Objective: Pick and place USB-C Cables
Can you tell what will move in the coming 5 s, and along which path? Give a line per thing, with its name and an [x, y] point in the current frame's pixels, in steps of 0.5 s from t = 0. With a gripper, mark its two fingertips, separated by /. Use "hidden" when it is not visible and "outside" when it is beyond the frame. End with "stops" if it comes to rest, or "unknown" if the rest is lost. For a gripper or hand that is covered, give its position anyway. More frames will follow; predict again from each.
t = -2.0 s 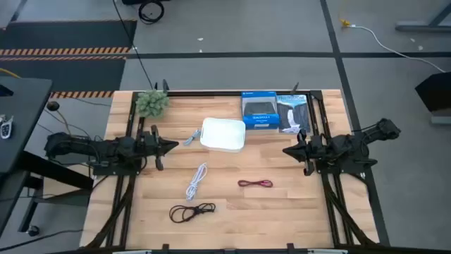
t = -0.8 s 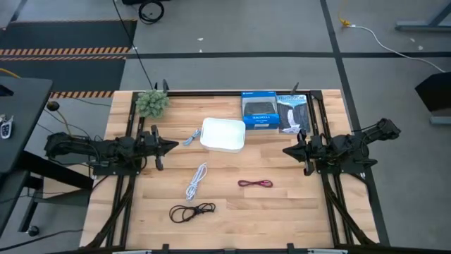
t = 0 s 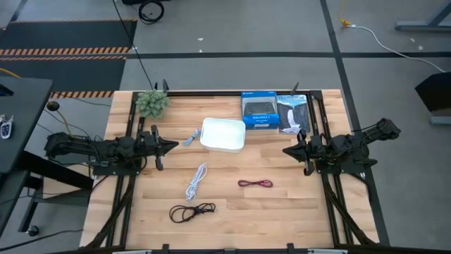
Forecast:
robot's right gripper: [283, 150]/[283, 150] [283, 150]/[283, 150] [286, 142]/[286, 141] [311, 122]/[310, 122] [297, 128]/[297, 128] [300, 115]/[299, 115] [306, 108]/[306, 108] [283, 125]/[283, 125] [248, 153]/[248, 152] [243, 173]/[243, 172] [245, 176]/[246, 168]

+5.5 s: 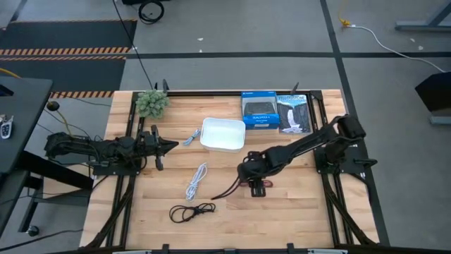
red coiled cable: [255, 183] [255, 183] [255, 183] [256, 183] [250, 178] [239, 170] [233, 152] [231, 132] [230, 116] [227, 106] [224, 100]
robot's right gripper: [250, 184]/[249, 175] [254, 188]/[253, 180] [255, 186]/[254, 181] [255, 184]/[255, 184] [249, 179]/[249, 178] [239, 174]/[239, 173] [232, 152]/[232, 151] [226, 132]/[226, 131] [232, 115]/[232, 114] [225, 107]/[226, 107] [224, 100]/[224, 98]

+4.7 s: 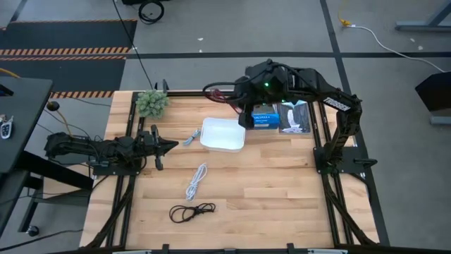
red coiled cable: [226, 102] [220, 104] [215, 113] [218, 119] [222, 123] [226, 127] [226, 131] [226, 134] [225, 136] stops
robot's right gripper: [227, 102]/[227, 101] [218, 103]/[219, 102] [212, 113]/[212, 112] [218, 122]/[218, 121] [222, 126]/[222, 125] [224, 127]/[224, 126] [229, 131]/[229, 130] [229, 133]/[230, 130] [230, 132]/[230, 127] [224, 130]/[224, 125] [206, 147]/[206, 142]

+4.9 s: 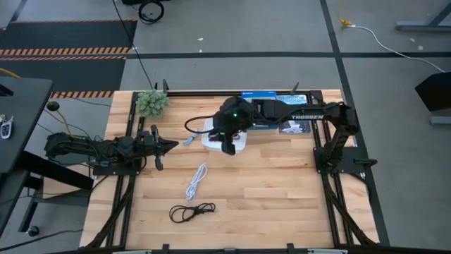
black coiled cable: [192, 212] [192, 212] [192, 212] [192, 212] [192, 212] [192, 212] [192, 213] [192, 214] [192, 213] [193, 214] [183, 193]
robot's right gripper: [209, 141]/[209, 135] [205, 171]/[204, 166] [203, 185]/[201, 178] [189, 185]/[187, 178] [183, 213]/[180, 206] [186, 219]/[181, 207] [194, 219]/[186, 203] [202, 216]/[194, 202] [201, 213]/[197, 206] [202, 209]/[201, 207] [194, 190]/[193, 187]

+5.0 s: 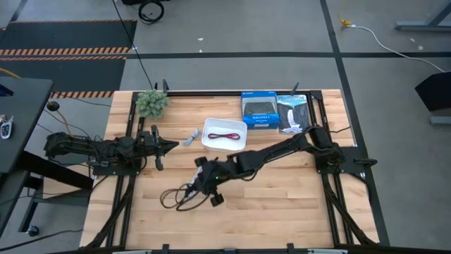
black coiled cable: [183, 193] [178, 167] [187, 133] [199, 114] [210, 113] [216, 120] [223, 128] [229, 131] [230, 131] [229, 133] [228, 137]
robot's right gripper: [194, 190]/[193, 187] [192, 167]/[191, 163] [202, 136]/[201, 132] [211, 120]/[211, 116] [221, 125]/[222, 122] [232, 137]/[233, 135] [229, 135]/[229, 133] [234, 138]/[235, 136] [236, 138]/[237, 135] [233, 139]/[236, 133] [225, 131]/[228, 124]

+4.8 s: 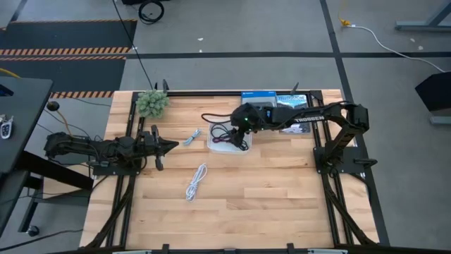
robot's right gripper: [228, 132]/[232, 125] [221, 143]/[223, 135] [212, 142]/[213, 133] [206, 131]/[206, 120] [204, 151]/[203, 139] [207, 157]/[206, 143] [188, 173]/[187, 159] [174, 183]/[172, 171] [183, 186]/[180, 176] [194, 187]/[189, 177] [200, 181]/[196, 174]

